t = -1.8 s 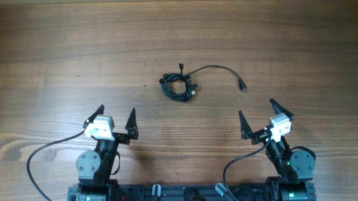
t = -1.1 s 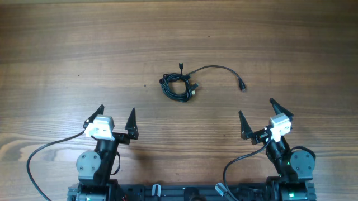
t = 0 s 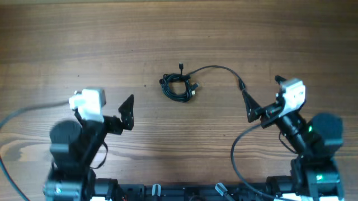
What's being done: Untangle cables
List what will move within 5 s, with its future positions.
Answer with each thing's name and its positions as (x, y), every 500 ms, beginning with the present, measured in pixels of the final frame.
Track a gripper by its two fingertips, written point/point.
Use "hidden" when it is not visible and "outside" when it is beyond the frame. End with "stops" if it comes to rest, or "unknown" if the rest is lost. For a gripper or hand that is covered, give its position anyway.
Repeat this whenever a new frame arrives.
tangled black cable bundle: (183, 84) (183, 84) (183, 84) (183, 84) (193, 73) (196, 60) (192, 53) (188, 52) (182, 41) (188, 50) (199, 89)
robot's left gripper: (99, 92)/(131, 96) (126, 74)/(149, 70) (157, 86)/(170, 77) (163, 89)/(172, 82) (172, 80)/(173, 79) (190, 78)/(190, 76) (187, 72)/(187, 69) (186, 71)/(186, 68) (180, 60)/(180, 58) (180, 59)/(180, 57) (178, 105)/(187, 97)
robot's right gripper: (244, 92)/(275, 78) (236, 64)/(262, 56) (232, 66)/(256, 61) (231, 67)/(254, 63) (231, 66)/(254, 63) (220, 66)/(241, 69) (197, 60)/(207, 60) (192, 61)/(192, 61) (203, 78)/(204, 78) (237, 57)/(251, 64) (236, 63)/(251, 69)

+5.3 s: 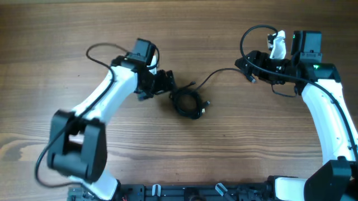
tangled black cable bundle: (193, 99) (193, 99) (191, 86) (188, 66) (179, 57) (170, 48) (170, 45) (170, 62) (167, 66) (171, 53) (174, 51)
robot's left gripper: (155, 95)/(177, 88) (186, 104)/(195, 118) (196, 118)/(198, 122) (190, 68)/(191, 68) (182, 51)/(182, 50) (183, 34)/(183, 33) (182, 30)/(182, 29) (180, 44)/(180, 44) (176, 46)/(176, 46) (179, 34)/(179, 34) (182, 36)/(182, 36)
robot's right gripper: (236, 63)/(251, 69) (237, 63)/(252, 70) (237, 63)/(253, 69) (237, 61)/(252, 67) (196, 60)/(206, 62) (177, 43)/(181, 43) (168, 43)/(169, 43) (185, 60)/(186, 60) (193, 70)/(197, 71) (172, 56)/(176, 55) (172, 56)/(173, 56)

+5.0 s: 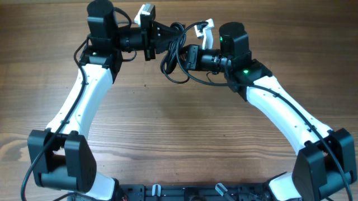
tangled black cable bundle: (174, 51) (185, 73) (200, 74) (199, 75) (196, 74) (196, 68) (201, 57) (201, 51) (200, 54) (200, 56) (203, 58)
robot's left gripper: (182, 36)/(182, 36) (177, 55)/(178, 53) (166, 57)/(179, 47) (182, 78)/(194, 74) (184, 74)/(185, 73) (186, 66)/(187, 66) (196, 49)/(196, 49) (193, 48)/(194, 48) (190, 48)/(191, 48) (192, 53)/(193, 53) (197, 56)/(198, 56)
robot's right gripper: (172, 56)/(173, 56) (193, 76)/(195, 76) (210, 73)/(213, 73) (206, 71)/(208, 70) (230, 57)/(231, 57) (212, 67)/(218, 65) (225, 70)/(228, 72) (236, 48)/(250, 53) (217, 63)/(225, 64) (206, 56)/(217, 53) (205, 63)/(216, 62)

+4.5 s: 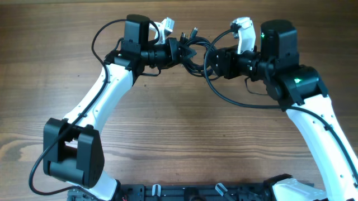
tangled black cable bundle: (200, 56) (203, 58) (205, 59) (205, 58) (205, 58) (204, 58) (203, 59) (201, 61) (198, 63) stops
robot's left gripper: (192, 53)/(193, 53) (197, 56)/(198, 56) (199, 58)/(200, 57) (199, 58)/(200, 57) (199, 57)/(200, 56) (198, 57)/(199, 56) (196, 59)/(197, 58) (195, 62)/(196, 61) (189, 60)/(190, 59) stops
robot's right gripper: (206, 56)/(217, 53) (205, 63)/(216, 62) (206, 67)/(218, 66) (206, 71)/(217, 70) (205, 68)/(216, 67) (199, 69)/(210, 67) (199, 68)/(211, 66) (190, 69)/(200, 66) (204, 64)/(215, 61) (205, 63)/(212, 62) (203, 67)/(206, 66)

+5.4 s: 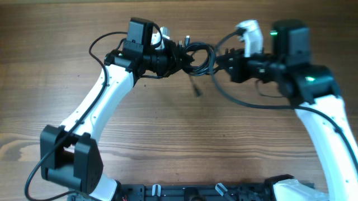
tangled black cable bundle: (200, 59) (205, 62) (213, 55) (213, 55) (220, 54) (235, 46) (237, 55) (232, 60) (230, 62) (228, 63) (226, 67)
robot's left gripper: (189, 61)/(190, 60) (190, 66)/(191, 65) (202, 48)/(202, 48) (201, 47)/(202, 46) (199, 54)/(209, 46) (190, 53)/(201, 46) (195, 53)/(203, 47) (194, 56)/(204, 51) (207, 60)/(211, 56) (210, 57)/(210, 57) (138, 39)/(138, 39)
robot's right gripper: (219, 59)/(219, 59) (263, 52)/(264, 52) (249, 38)/(260, 38) (213, 50)/(223, 46) (212, 37)/(213, 37) (233, 29)/(233, 30) (237, 39)/(237, 39) (226, 46)/(227, 46) (226, 46)/(227, 47) (225, 49)/(226, 49) (227, 51)/(228, 52)

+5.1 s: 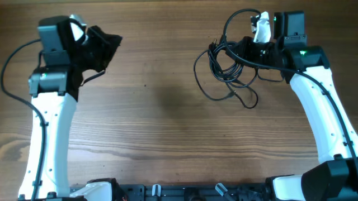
tangled black cable bundle: (226, 68) (222, 69) (222, 70) (219, 69) (216, 80) (220, 77) (219, 76) (219, 75) stops
robot's left gripper: (121, 38)/(121, 38) (180, 54)/(186, 51) (199, 59)/(205, 57) (211, 40)/(212, 39) (184, 23)/(186, 22) (201, 64)/(215, 63) (210, 55)/(210, 55) (166, 29)/(166, 29) (144, 49)/(147, 38) (206, 57)/(217, 52) (217, 58)/(217, 58)
robot's right gripper: (228, 52)/(229, 52) (215, 53)/(216, 53) (216, 53)/(217, 53) (217, 58)/(218, 58) (216, 67)/(217, 67) (222, 63)/(223, 63) (220, 63)/(220, 63) (208, 60)/(209, 60) (229, 63)/(230, 64) stops

